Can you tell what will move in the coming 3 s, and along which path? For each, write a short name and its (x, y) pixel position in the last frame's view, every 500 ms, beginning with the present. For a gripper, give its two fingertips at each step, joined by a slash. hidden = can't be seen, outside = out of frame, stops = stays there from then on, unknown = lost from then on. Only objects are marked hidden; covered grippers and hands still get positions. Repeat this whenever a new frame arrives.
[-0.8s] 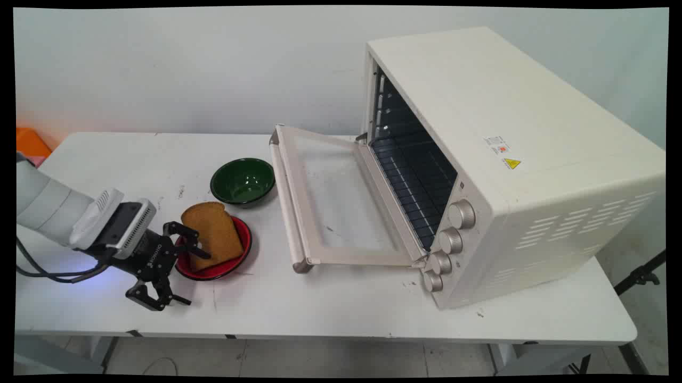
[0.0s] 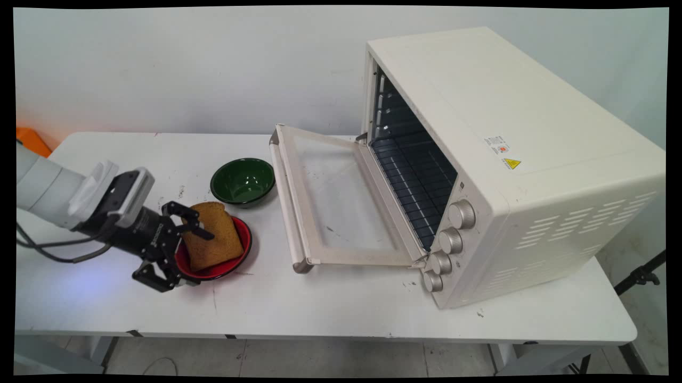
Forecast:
oven door with glass window: (341, 200) (341, 200) (341, 200) (341, 200) (341, 199) (343, 193) (345, 186)
black robot gripper: (213, 237)/(199, 283) (229, 218)/(222, 261) (252, 216)/(249, 241) (274, 216)/(274, 225) (293, 213)/(291, 220) (305, 201)/(303, 208) (318, 189)/(315, 196)

